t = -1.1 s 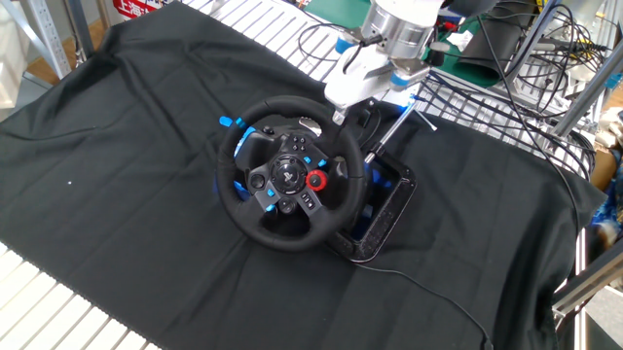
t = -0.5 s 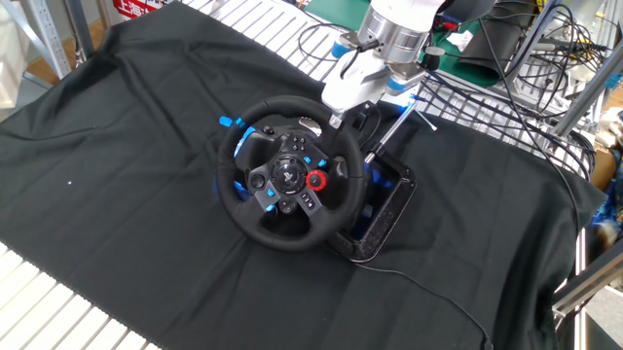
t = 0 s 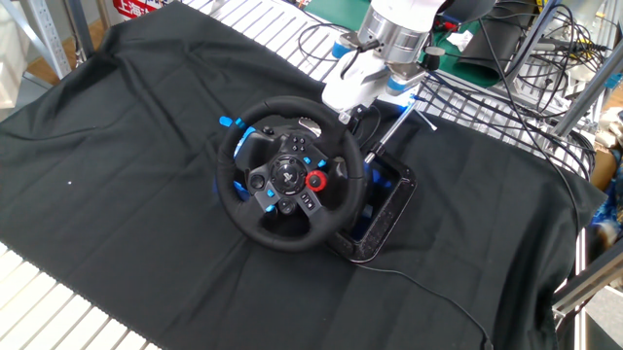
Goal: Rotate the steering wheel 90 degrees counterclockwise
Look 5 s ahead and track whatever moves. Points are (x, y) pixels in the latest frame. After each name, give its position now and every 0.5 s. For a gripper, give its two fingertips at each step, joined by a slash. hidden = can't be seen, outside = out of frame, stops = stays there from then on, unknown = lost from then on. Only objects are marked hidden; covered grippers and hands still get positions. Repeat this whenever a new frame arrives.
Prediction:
gripper: (355, 131)/(329, 145) (355, 131)/(329, 145) (346, 134)/(338, 139) (345, 128)/(339, 135) (340, 123)/(337, 130) (333, 121)/(332, 129) (331, 121)/(331, 129) (324, 119)/(325, 127) (320, 118)/(321, 126) stops

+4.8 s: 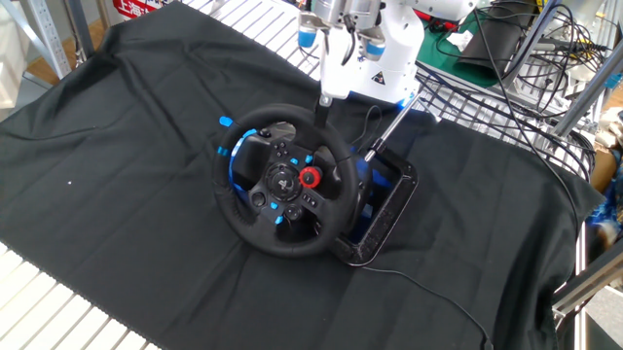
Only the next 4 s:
gripper: (319, 117)/(319, 125) (321, 115)/(321, 123) (321, 114)/(321, 122) (321, 114)/(321, 122) (323, 103)/(324, 130) (327, 96)/(336, 125) (327, 90)/(345, 120) (323, 85)/(350, 115) (317, 83)/(354, 111)

